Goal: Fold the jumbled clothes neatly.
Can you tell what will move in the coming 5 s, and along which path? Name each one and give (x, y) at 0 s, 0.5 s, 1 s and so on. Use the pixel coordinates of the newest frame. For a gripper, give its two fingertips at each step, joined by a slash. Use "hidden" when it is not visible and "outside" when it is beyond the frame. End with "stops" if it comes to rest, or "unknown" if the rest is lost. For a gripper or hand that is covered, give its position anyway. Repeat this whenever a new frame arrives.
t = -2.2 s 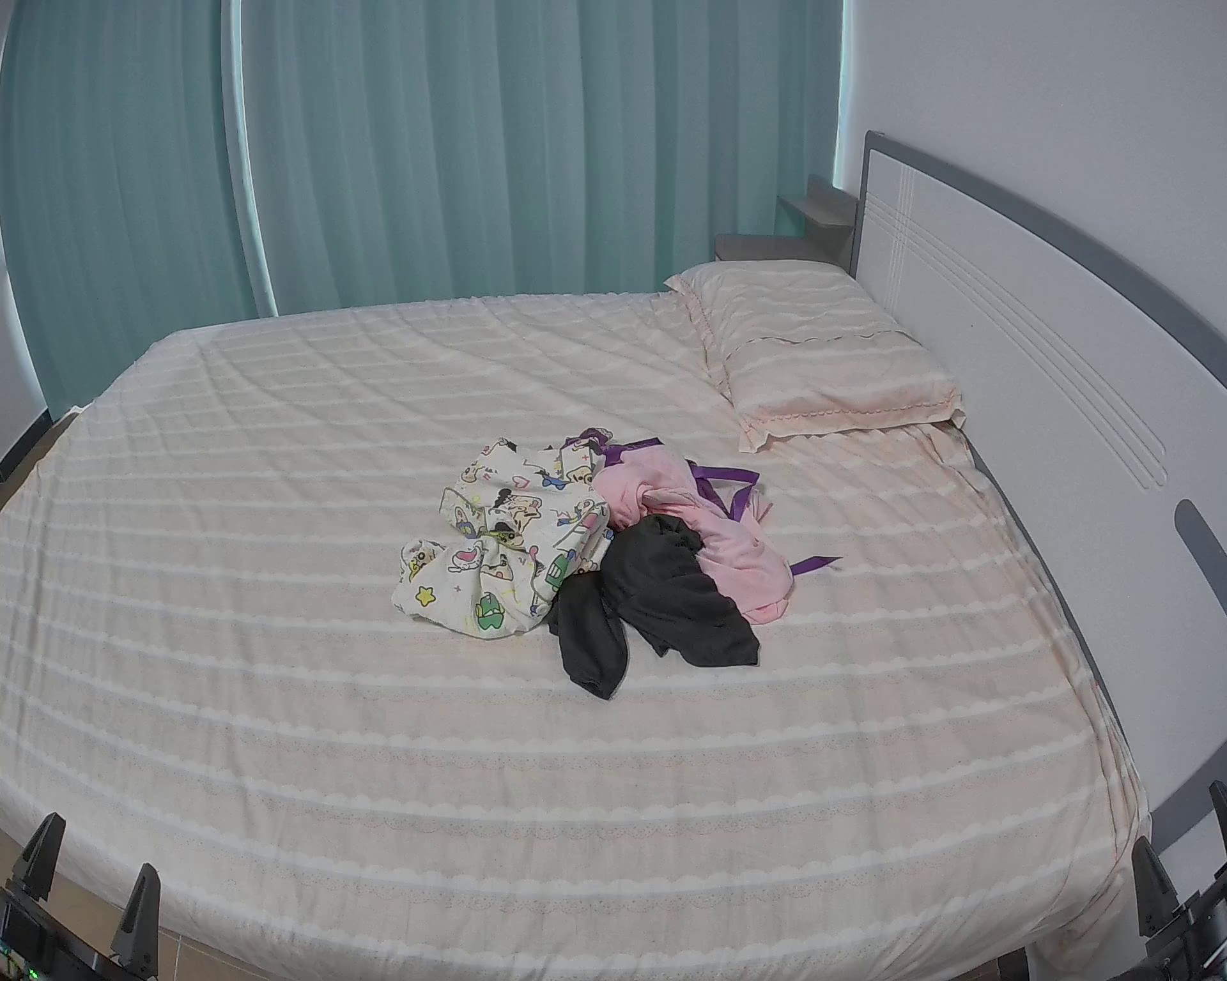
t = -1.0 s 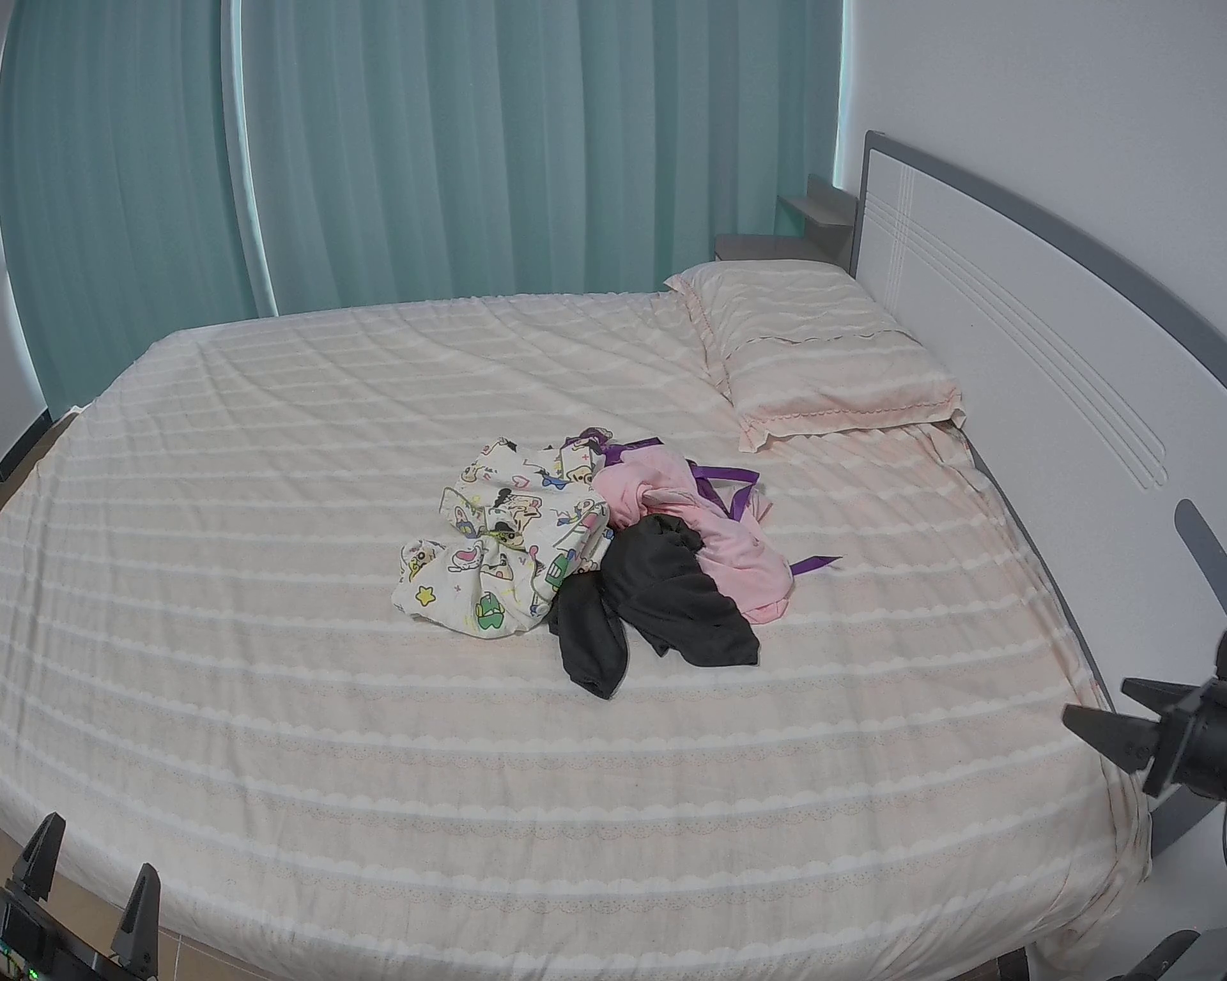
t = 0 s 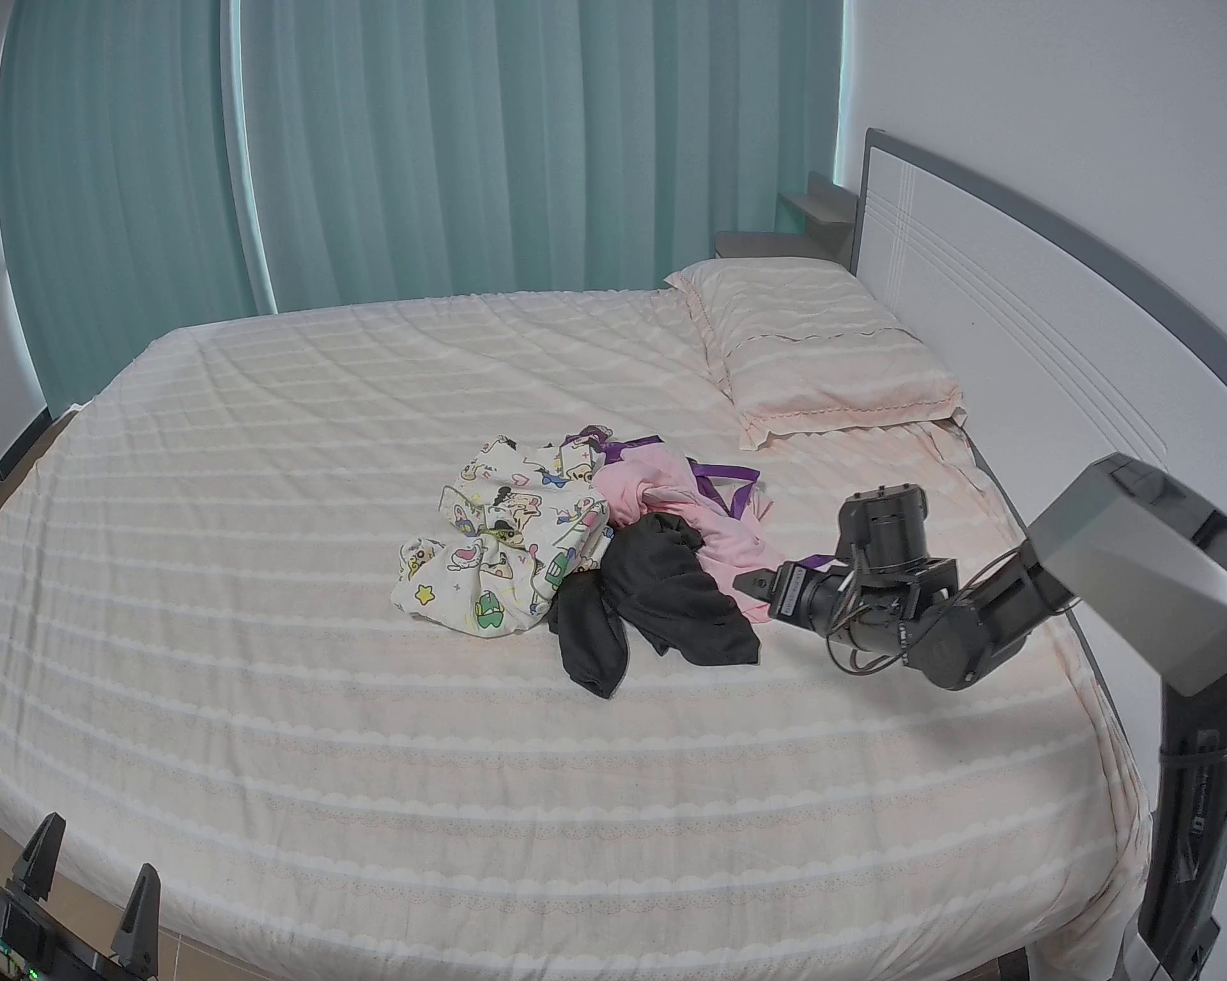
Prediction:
black T-shirt: (648, 598) (648, 598) (648, 599) (654, 609) (677, 634) (693, 653) (700, 663) (708, 673) stops
robot's left gripper: (60, 817)/(148, 865) (60, 817)/(148, 865) (60, 817)/(148, 866) (60, 817)/(148, 865) (60, 817)/(148, 866) (49, 800)/(133, 857) (112, 735)/(188, 809) (292, 777)/(376, 842) (405, 745)/(498, 750) (523, 692)/(609, 676) (549, 684)/(615, 670)
robot's right gripper: (741, 580)/(814, 607) (703, 602)/(773, 625) (694, 620)/(725, 631) (725, 665)/(728, 667) (755, 732)/(759, 734) (815, 802)/(818, 804) (838, 808)/(841, 809) (844, 805)/(847, 806) stops

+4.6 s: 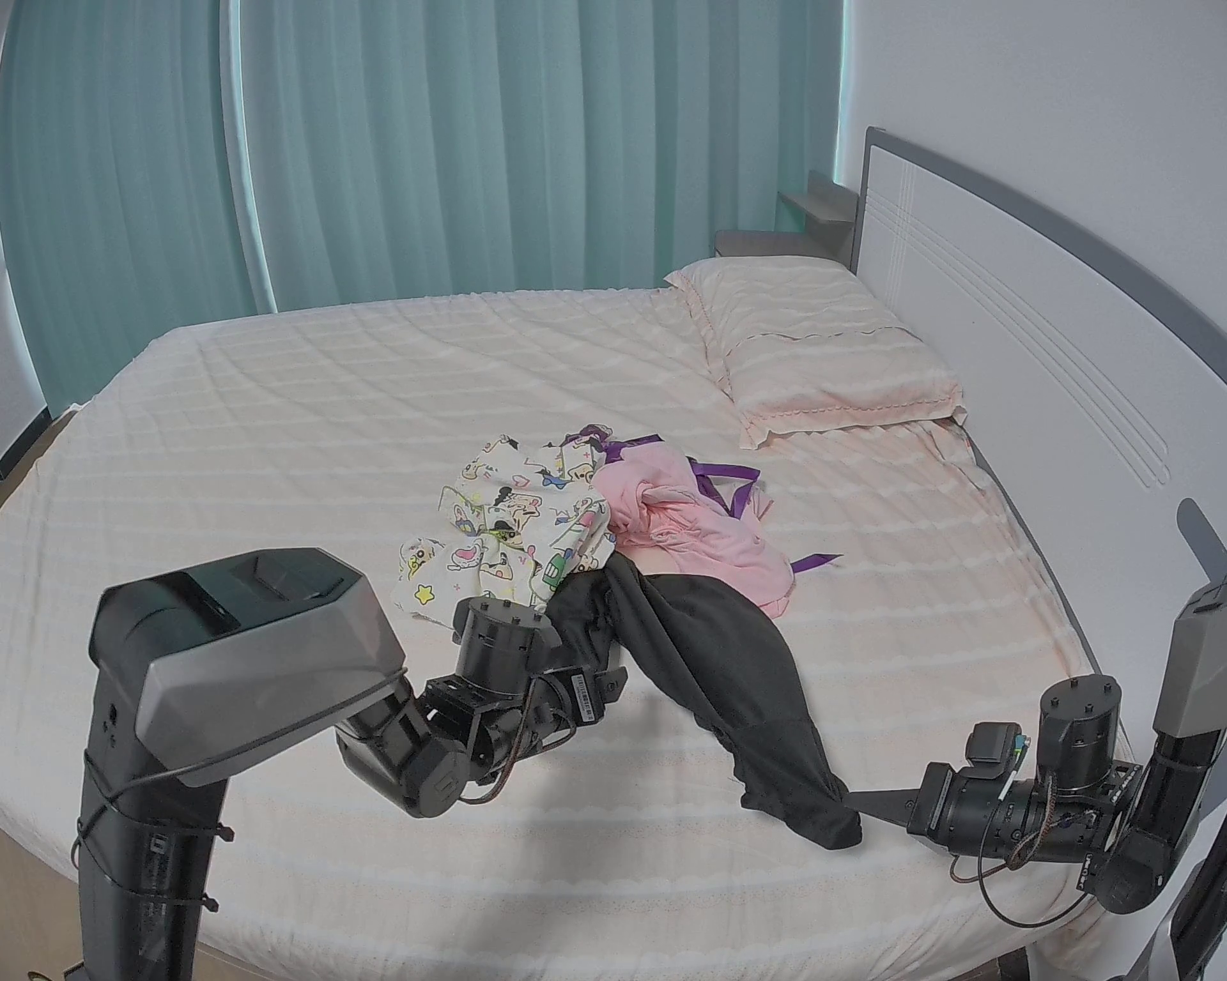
black T-shirt: (709, 674) (709, 674) (700, 670) (681, 656) (651, 683) (643, 723) (649, 710) (651, 710) (660, 711) (668, 715) (651, 726)
robot's left gripper: (532, 689)/(617, 672) (559, 680)/(594, 672) (552, 662)/(558, 660) (490, 527)/(497, 523) (401, 522)/(406, 515) (387, 594)/(391, 588) (382, 623)/(386, 617) (386, 627)/(389, 620) (374, 619)/(377, 612) (367, 614)/(369, 607) (348, 601)/(350, 594)
robot's right gripper: (848, 797)/(850, 799) (847, 797)/(849, 798) (844, 789)/(846, 790) (893, 648)/(894, 650) (954, 529)/(954, 531) (909, 639)/(909, 641) (900, 673)/(901, 675) (903, 675)/(903, 676) (908, 662)/(908, 664) (910, 658)/(910, 660) (924, 645)/(924, 647)

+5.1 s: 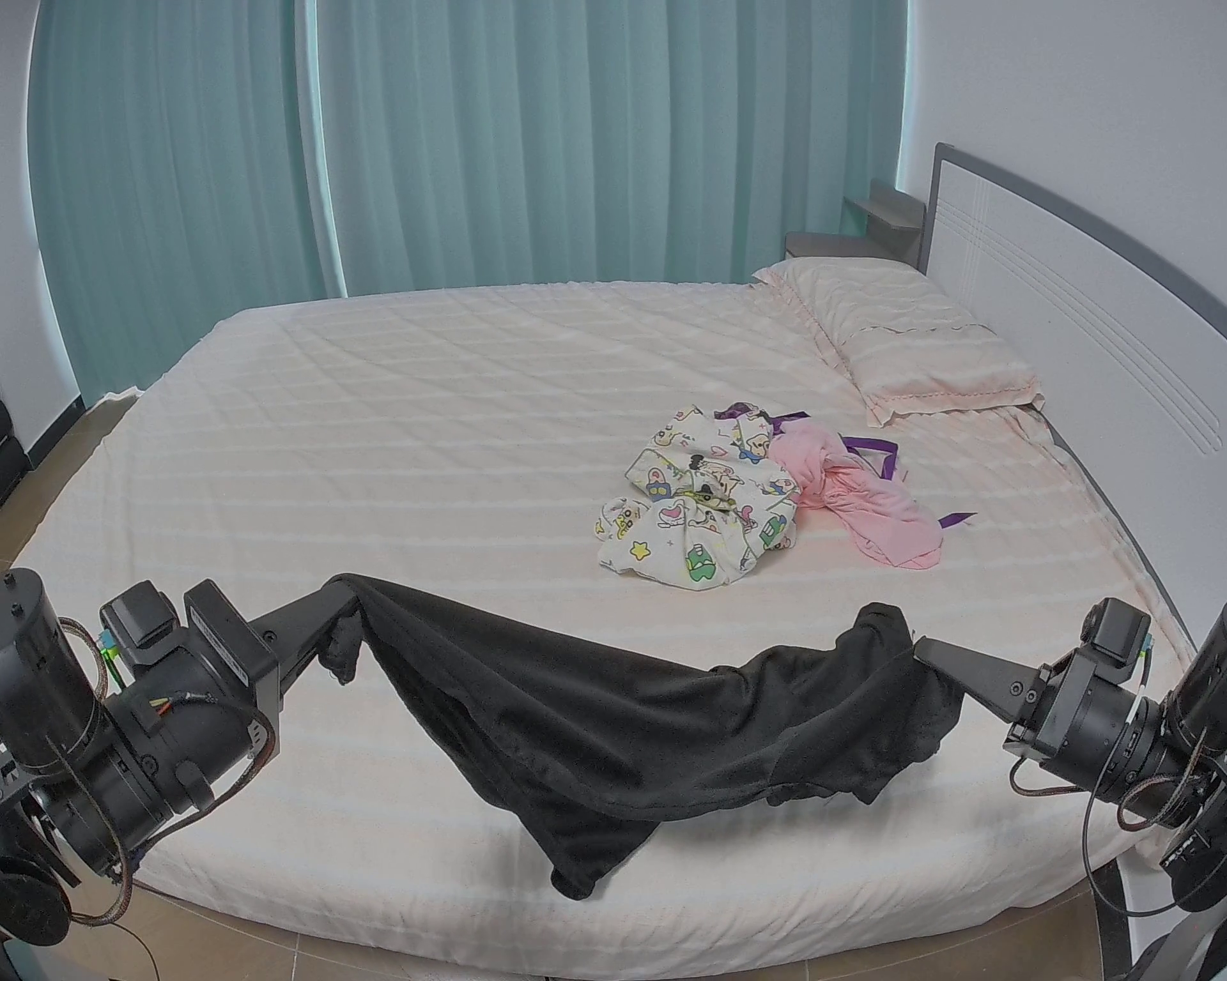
black T-shirt: (646, 728) (635, 734) (625, 742) (615, 751) (617, 759) (644, 728) (671, 725) (698, 721) (709, 705) (715, 686) (719, 694)
robot's left gripper: (347, 599)/(349, 592) (344, 596)/(346, 589) (339, 594)/(341, 588) (327, 591)/(329, 585) (337, 604)/(339, 598) (335, 600)/(338, 594) (272, 550)/(272, 542) (247, 536)/(247, 528) (338, 596)/(340, 589) (375, 545)/(378, 538) (417, 527)/(421, 520)
robot's right gripper: (925, 644)/(925, 646) (930, 639)/(930, 641) (947, 632)/(946, 633) (948, 630)/(948, 631) (964, 623)/(963, 624) (1017, 620)/(1014, 620) (1178, 537)/(1171, 537) (1159, 279)/(1156, 284) (1040, 270)/(1039, 275) (1004, 267)/(1004, 272) (971, 311)/(971, 315)

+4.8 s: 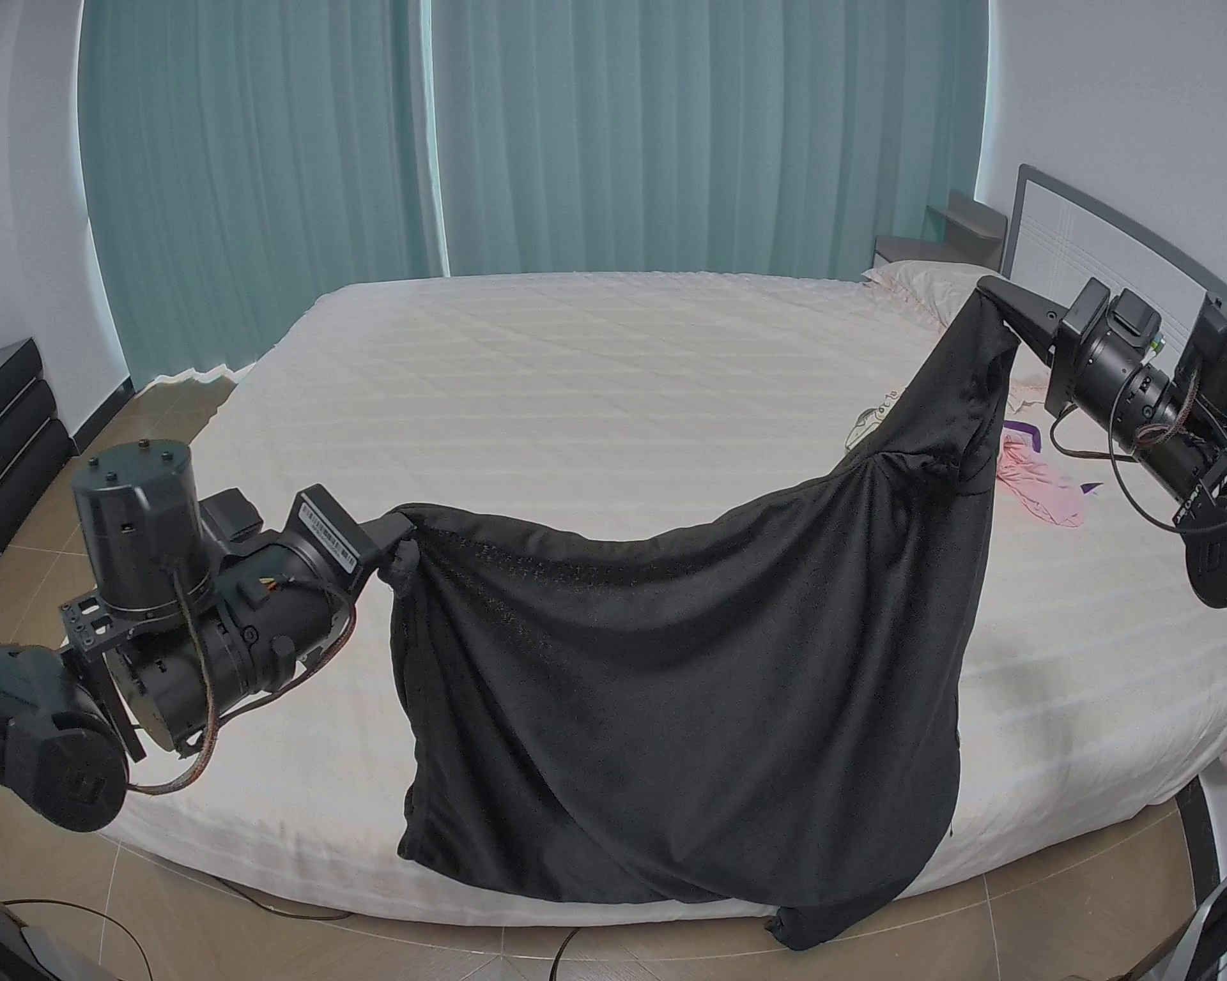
black T-shirt: (719, 674) (719, 724) (708, 751) (696, 789) (688, 814) (688, 814) (689, 805) (689, 781) (690, 758) (688, 754) (676, 761)
robot's left gripper: (400, 532)/(404, 525) (430, 531)/(434, 525) (439, 575)/(444, 570) (436, 598)/(461, 561) (381, 619)/(428, 547) (363, 731)/(411, 660) (368, 804)/(418, 738) (384, 859)/(445, 805) (382, 857)/(455, 818) (410, 864)/(425, 858) (374, 898)/(380, 897)
robot's right gripper: (985, 283)/(985, 287) (952, 337)/(954, 341) (901, 339)/(902, 343) (848, 379)/(874, 420) (846, 482)/(893, 534) (882, 601)/(929, 651) (901, 658)/(944, 710) stops

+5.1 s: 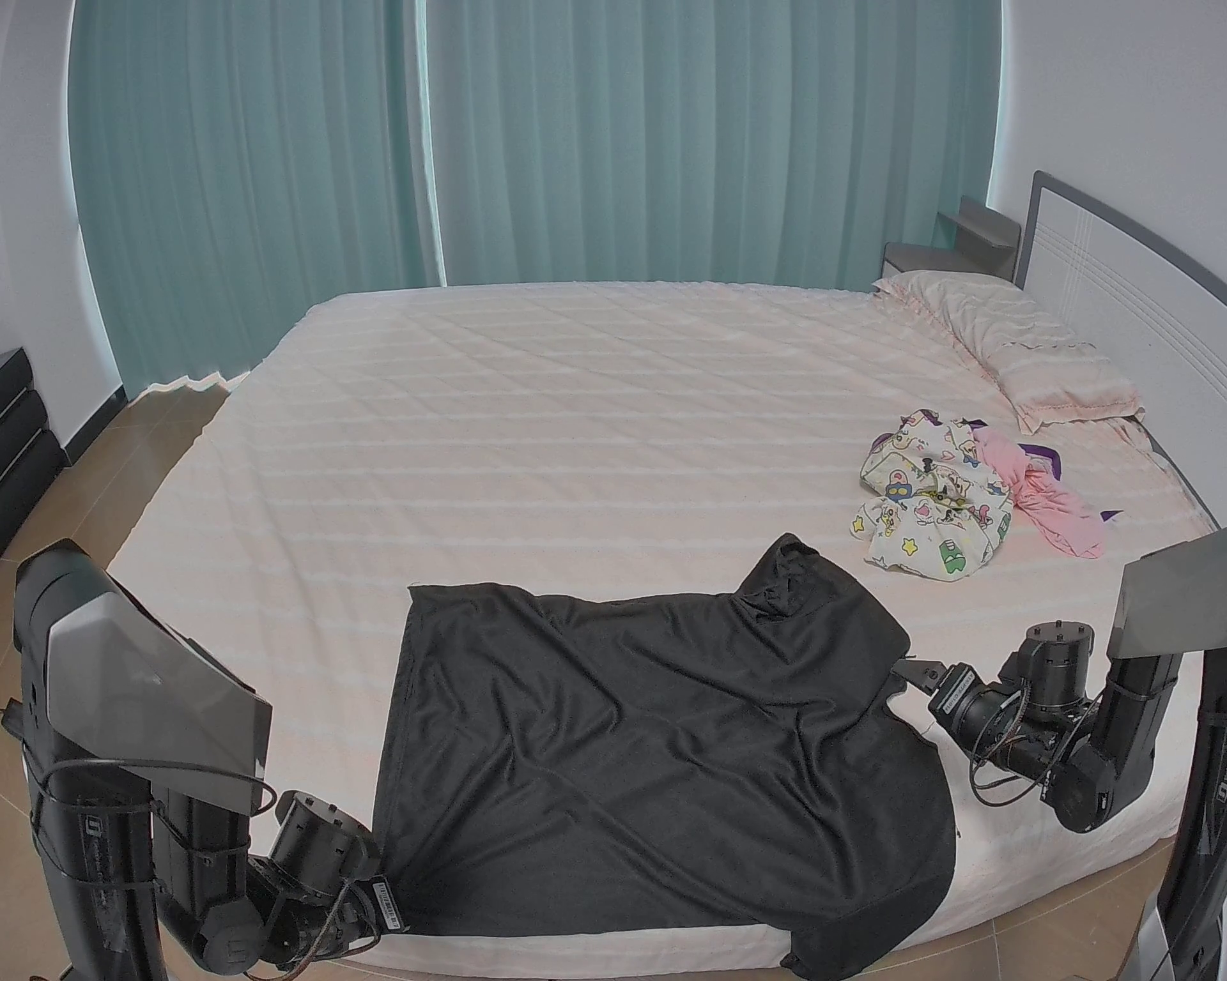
black T-shirt: (673, 763) (673, 763) (673, 763) (673, 766) (672, 809) (671, 843) stops
robot's left gripper: (372, 901)/(378, 901) (337, 878)/(421, 860) (324, 789)/(391, 744) (330, 768)/(390, 715) (326, 767)/(384, 713) (336, 774)/(390, 716) (349, 772)/(399, 710) (357, 776)/(397, 710) (355, 788)/(395, 723) stops
robot's right gripper: (898, 666)/(940, 716) (898, 666)/(940, 717) (905, 655)/(945, 707) (906, 652)/(946, 704) (906, 649)/(947, 701) (900, 648)/(940, 699) (838, 625)/(886, 677) (767, 617)/(822, 668) (773, 628)/(791, 644) (767, 548)/(770, 551) (759, 586)/(822, 624)

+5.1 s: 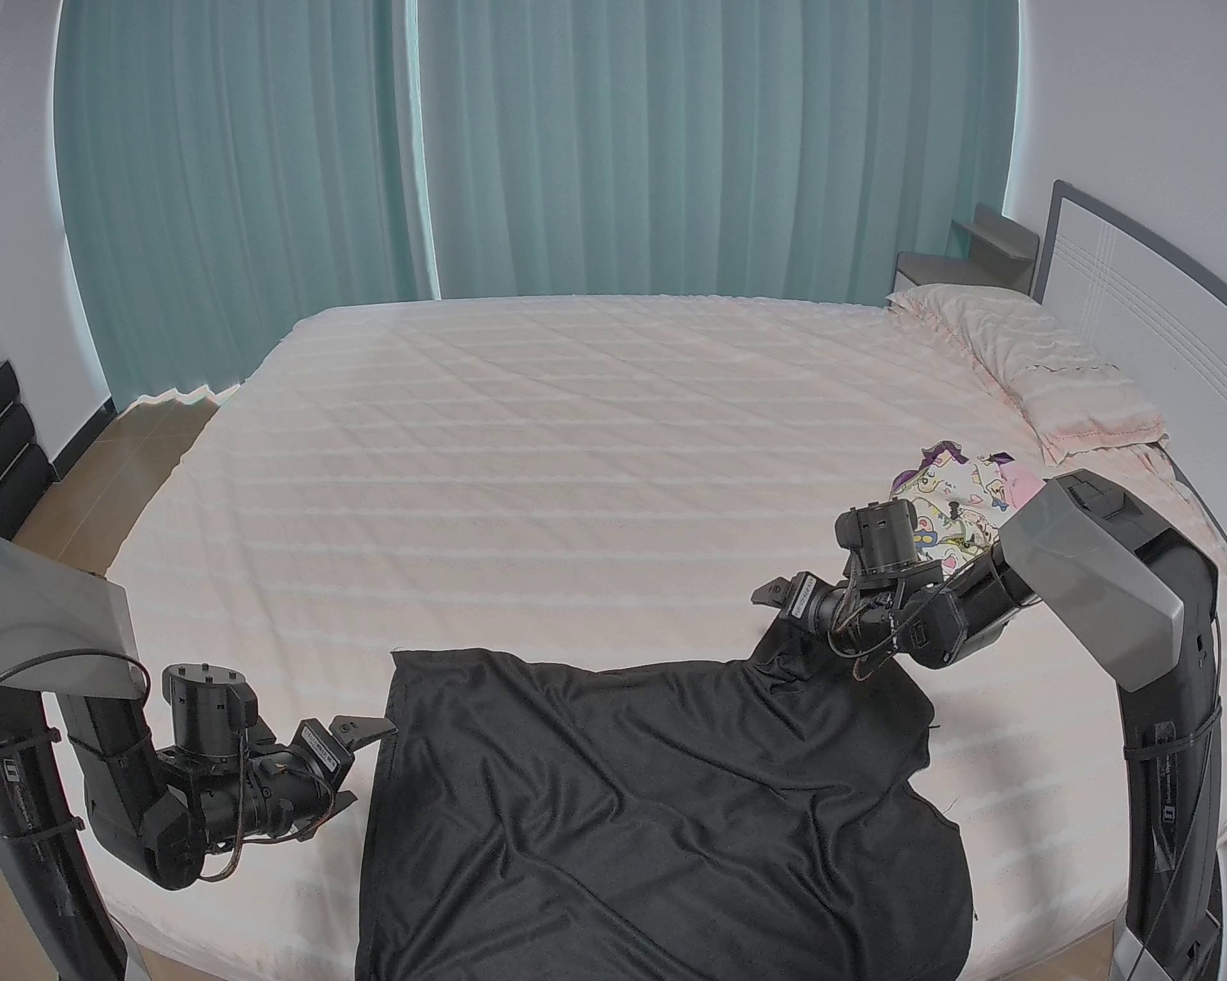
robot's left gripper: (352, 794)/(391, 728) (354, 791)/(392, 725) (358, 782)/(395, 714) (369, 775)/(403, 705) (372, 779)/(407, 709) (373, 775)/(408, 705) (378, 766)/(409, 693) (378, 769)/(407, 694) (373, 784)/(402, 708) (375, 730)/(409, 660) (381, 651)/(432, 597)
robot's right gripper: (758, 596)/(821, 633) (772, 617)/(776, 619) (748, 545)/(751, 547) (731, 536)/(794, 563) (788, 554)/(844, 594) (764, 578)/(821, 620) (764, 524)/(810, 577) (788, 528)/(836, 577) (838, 572)/(890, 615) (856, 594)/(909, 636) (854, 598)/(908, 639)

